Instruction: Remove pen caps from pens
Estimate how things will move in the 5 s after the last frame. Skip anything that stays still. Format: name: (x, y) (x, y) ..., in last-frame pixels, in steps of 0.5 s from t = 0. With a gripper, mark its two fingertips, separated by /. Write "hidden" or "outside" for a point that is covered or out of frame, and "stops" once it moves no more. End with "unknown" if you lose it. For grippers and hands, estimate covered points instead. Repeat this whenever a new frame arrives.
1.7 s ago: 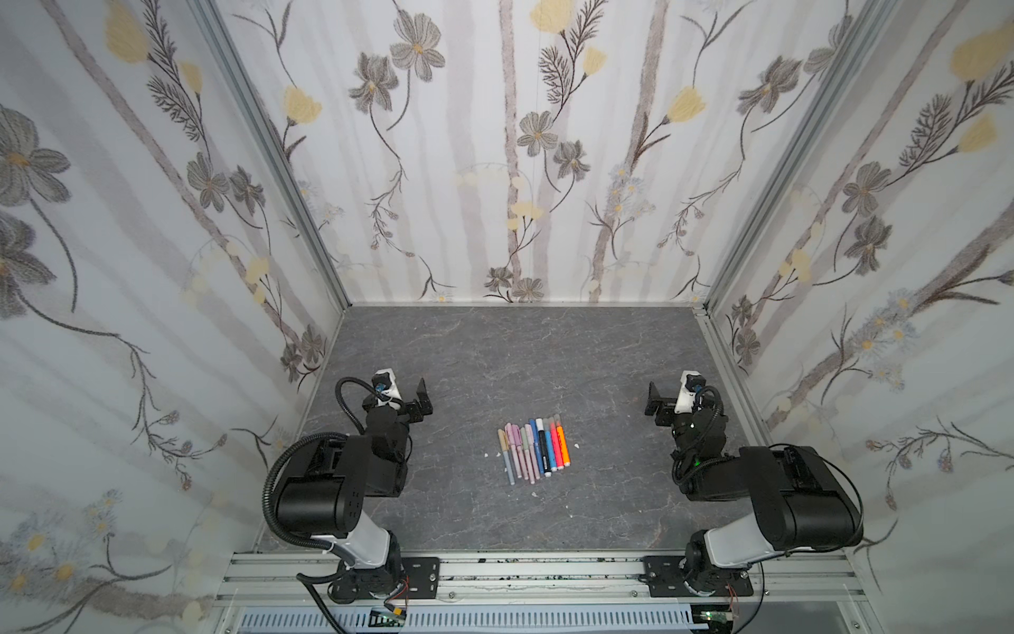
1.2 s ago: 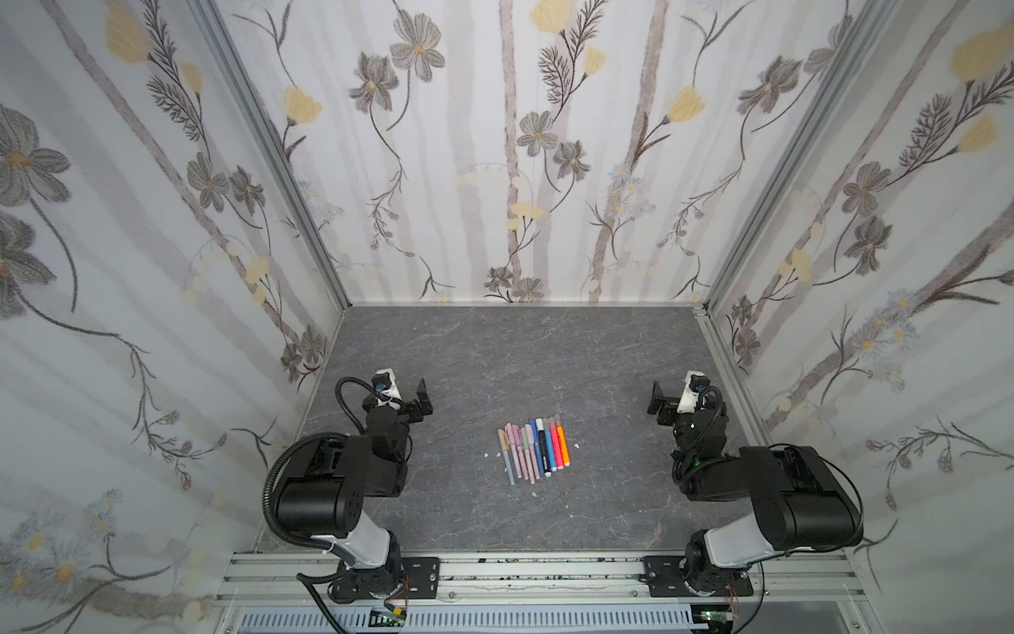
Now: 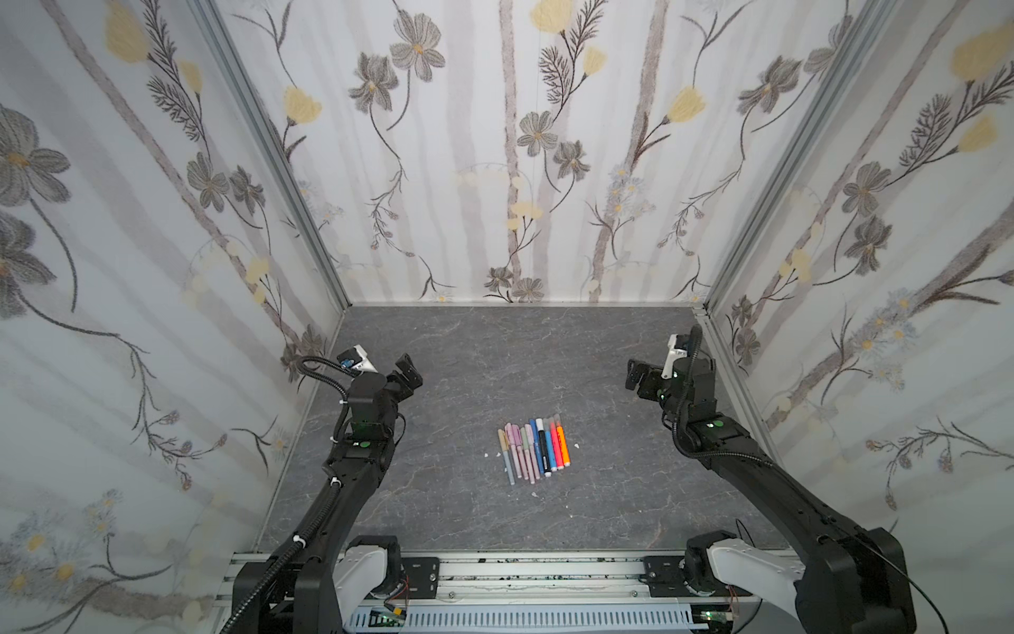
orange highlighter: (562, 444) (562, 444) (563, 444) (564, 444) (566, 442) (574, 441) (576, 439) (572, 420) stops
translucent orange-tinted cap: (558, 420) (558, 420) (558, 420) (559, 420) (560, 418) (564, 417) (567, 414) (562, 391) stops
robot's left gripper: (372, 378)/(407, 358) (396, 398)/(426, 377) (405, 406)/(434, 385) (407, 410)/(436, 389) (408, 410)/(437, 389) (421, 398)/(450, 380) (465, 392)/(492, 381) (525, 395)/(545, 389) (546, 397)/(560, 393) (555, 393)/(564, 389) (558, 392)/(564, 390)
robot's right gripper: (637, 361)/(673, 370) (576, 406)/(606, 406) (560, 421)/(578, 420) (555, 427)/(570, 426) (559, 430)/(569, 429) (565, 431)/(569, 430) (568, 426)/(571, 425) (568, 410)/(570, 410) stops

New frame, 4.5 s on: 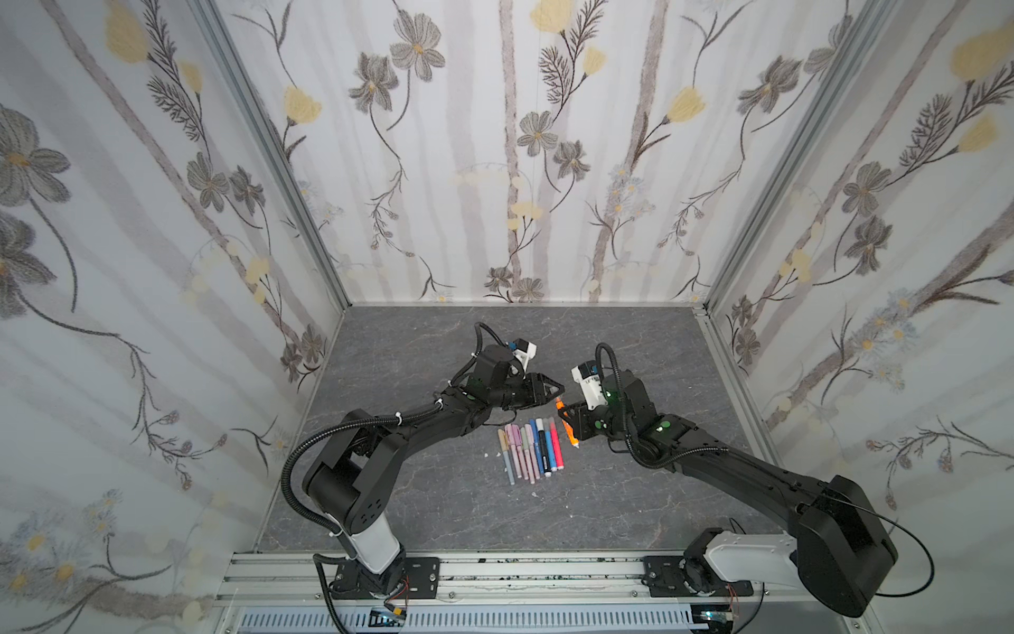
orange highlighter: (566, 418) (566, 418) (566, 418) (569, 414) (571, 411) (573, 412) (581, 429) (599, 431) (608, 426) (608, 433) (610, 439)
translucent orange-tinted cap: (556, 391) (556, 391) (557, 391) (561, 389) (561, 387) (562, 387) (547, 365) (531, 344) hidden hidden (521, 355)
robot's left gripper: (554, 392)/(564, 389) (558, 392)/(564, 390) (560, 391)/(562, 390) (566, 386)/(567, 385) (564, 387)/(566, 386) (563, 385)/(564, 384) (549, 367)/(551, 366) (526, 334)/(528, 333) (515, 352)/(518, 351) (509, 358)/(514, 356) (504, 357)/(518, 351)
robot's right gripper: (561, 410)/(563, 409) (560, 409)/(562, 408) (559, 407)/(561, 406) (560, 414)/(568, 411) (564, 408)/(567, 407) (565, 410)/(568, 409) (574, 429)/(577, 428) (596, 425)/(599, 425) (603, 417)/(606, 417) (603, 424)/(607, 424) (597, 427)/(612, 426)

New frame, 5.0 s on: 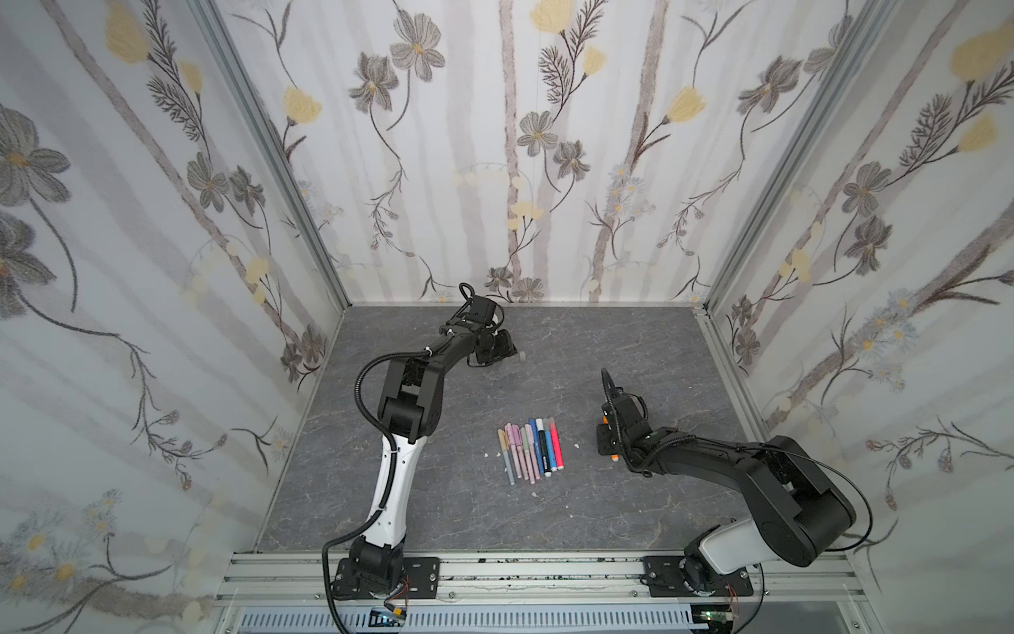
robot's left gripper: (504, 357)/(518, 351) (490, 347)/(515, 337) (482, 341)/(511, 330) (477, 337)/(506, 327) (474, 336)/(503, 327) (471, 336)/(501, 328) (462, 346)/(492, 338) (443, 371)/(476, 366) (424, 380)/(461, 374) (426, 384)/(462, 377) (429, 388)/(464, 381)
robot's right gripper: (597, 427)/(612, 426) (596, 407)/(619, 406) (610, 387)/(635, 387) (611, 382)/(635, 382) (613, 367)/(637, 367) (613, 373)/(636, 373) (579, 378)/(599, 374) (579, 387)/(600, 384) (595, 387)/(619, 386) (572, 402)/(590, 400) (553, 415)/(566, 413)

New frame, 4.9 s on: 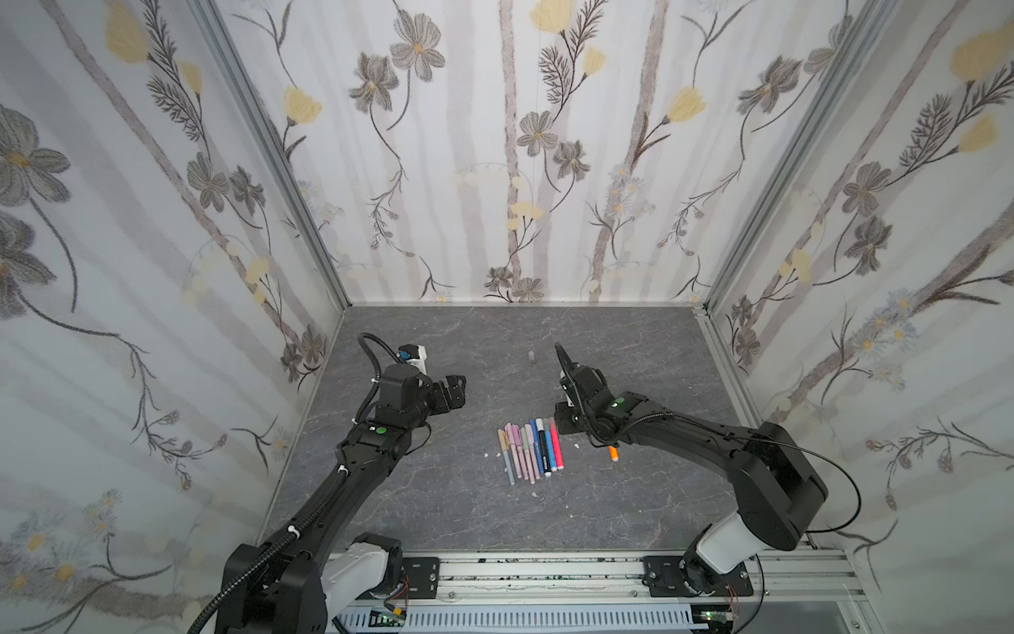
hot pink highlighter: (556, 445) (556, 445) (561, 438) (566, 431) (569, 422) (565, 410) (564, 409) (564, 409) (567, 409) (570, 406) (584, 424)
translucent pink-tinted cap: (551, 423) (551, 423) (554, 414) (557, 405) (559, 394) (556, 382) (556, 382) (556, 382) (558, 380) (561, 379) (544, 351)
robot's left gripper: (429, 388)/(464, 380) (430, 390)/(465, 383) (432, 390)/(467, 382) (450, 390)/(481, 382) (511, 391)/(535, 384) (548, 382)/(562, 375) (556, 383)/(564, 379) (559, 381)/(562, 380) (562, 380)/(564, 379) (563, 378)/(565, 376) (548, 349)/(550, 348)
robot's right gripper: (554, 410)/(568, 409) (549, 425)/(560, 423) (551, 436)/(559, 435) (560, 440)/(563, 440) (565, 412)/(568, 412) (561, 403)/(563, 402) (560, 402)/(563, 402) (560, 402)/(563, 401) (560, 401)/(566, 399) (564, 400)/(566, 399) (577, 425)/(580, 424)

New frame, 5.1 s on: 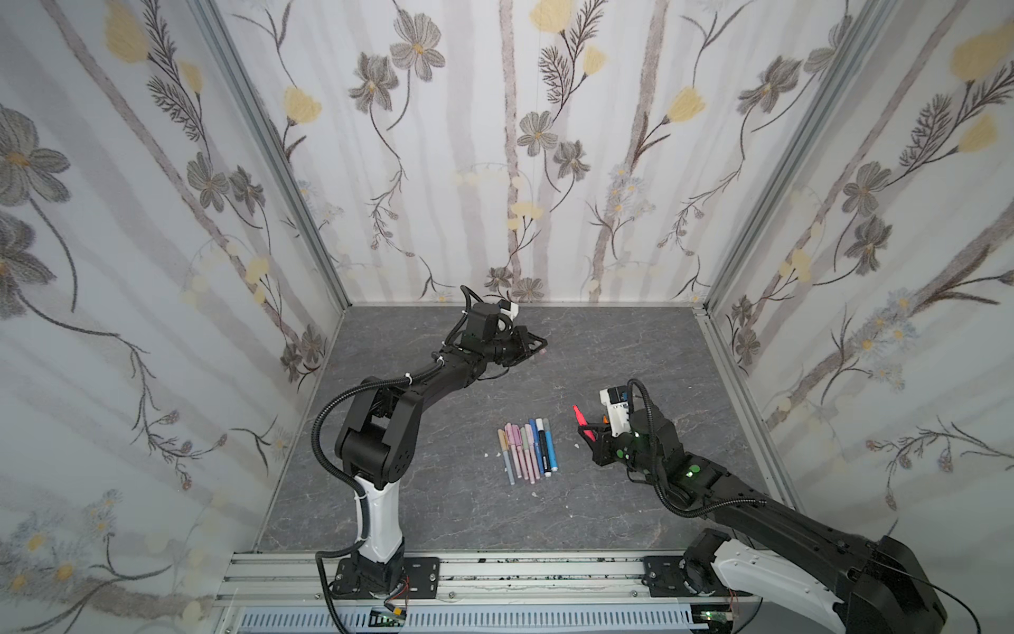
blue highlighter: (550, 449) (550, 449) (550, 449) (550, 449) (550, 449) (550, 449) (550, 449) (550, 449) (556, 449) (565, 441) (577, 417)
translucent pink-tinted cap: (540, 346) (523, 354) (516, 362) (523, 365) stops
translucent blue-tinted cap: (547, 423) (547, 423) (547, 423) (547, 423) (547, 423) (547, 423) (547, 423) (547, 423) (550, 424) (557, 416) (570, 388)
robot's left gripper: (543, 344)/(545, 343) (509, 353)/(511, 352) (515, 363)/(517, 361) (523, 365)/(528, 362) (521, 363)/(527, 360) (495, 346)/(520, 333) (477, 363)/(503, 350) (474, 367)/(500, 355) (477, 366)/(503, 354) (497, 387)/(523, 381) (538, 398)/(555, 393)
robot's right gripper: (581, 429)/(583, 428) (590, 434)/(593, 434) (588, 433)/(591, 432) (588, 429)/(592, 429) (589, 431)/(600, 430) (558, 413)/(572, 411) (541, 429)/(553, 426) (541, 432)/(551, 431) (546, 437)/(552, 436) (561, 429)/(564, 429) (575, 408)/(577, 408)

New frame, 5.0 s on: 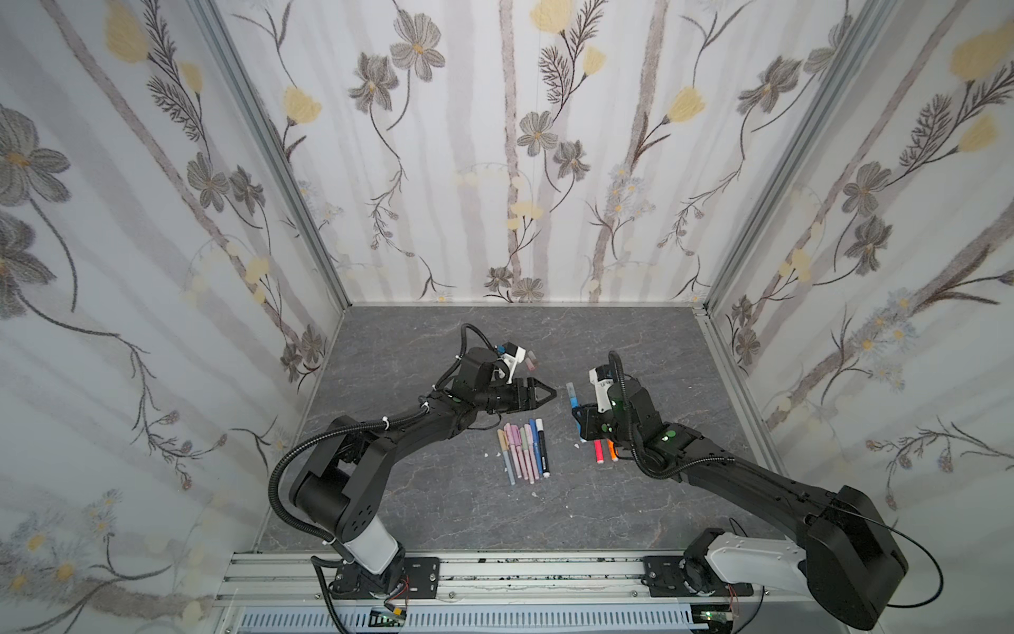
blue highlighter: (577, 417) (574, 417) (573, 417) (572, 417) (574, 414) (577, 430) (586, 441) stops
translucent blue-tinted cap: (570, 388) (568, 389) (566, 390) (566, 390) (567, 387) (558, 358) (518, 346) (507, 371) (507, 374) (510, 372) (519, 374)
robot's left gripper: (537, 398)/(555, 393) (558, 391)/(570, 387) (566, 389)/(573, 388) (570, 388)/(572, 387) (572, 387)/(574, 386) (561, 359)/(563, 358) (519, 346)/(521, 345) (507, 370)/(509, 369) (506, 374)/(508, 373) (510, 373)/(512, 372) (520, 372)/(522, 371)
robot's right gripper: (575, 408)/(577, 408) (572, 408)/(574, 408) (569, 408)/(572, 408) (568, 407)/(570, 407) (566, 404)/(567, 404) (567, 422)/(570, 421) (576, 432)/(579, 432) (577, 425)/(580, 425) (579, 426)/(586, 426) (577, 418)/(587, 418) (565, 415)/(575, 414)

